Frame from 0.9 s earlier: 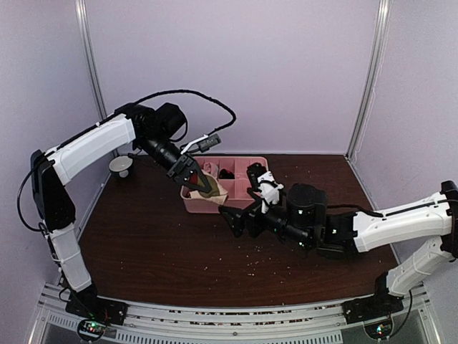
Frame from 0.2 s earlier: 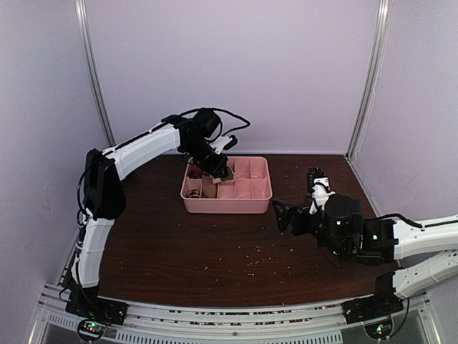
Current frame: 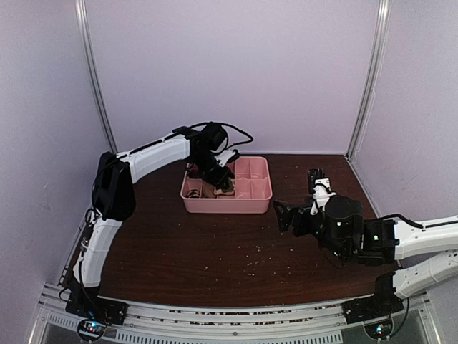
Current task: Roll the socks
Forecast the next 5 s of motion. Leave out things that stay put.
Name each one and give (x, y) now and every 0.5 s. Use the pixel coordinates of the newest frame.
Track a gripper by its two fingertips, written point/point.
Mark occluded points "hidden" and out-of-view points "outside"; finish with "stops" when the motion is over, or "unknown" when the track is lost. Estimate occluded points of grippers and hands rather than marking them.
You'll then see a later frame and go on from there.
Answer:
robot's left gripper: (225, 186)/(227, 188) (225, 189)/(227, 191) (220, 184)/(233, 191) (220, 170)/(230, 177) (217, 179)/(225, 187) (216, 176)/(223, 184) (145, 128)/(166, 150) (91, 167)/(113, 182) (86, 186)/(110, 189) (96, 180)/(120, 182) (97, 197)/(122, 200)
robot's right gripper: (275, 203)/(305, 198) (281, 205)/(310, 202) (280, 206)/(309, 202) (280, 209)/(308, 204) (280, 209)/(309, 205) (286, 205)/(314, 202) (306, 193)/(335, 194) (345, 182)/(374, 186) (356, 186)/(382, 191) (346, 182)/(372, 185) (343, 182)/(369, 183)

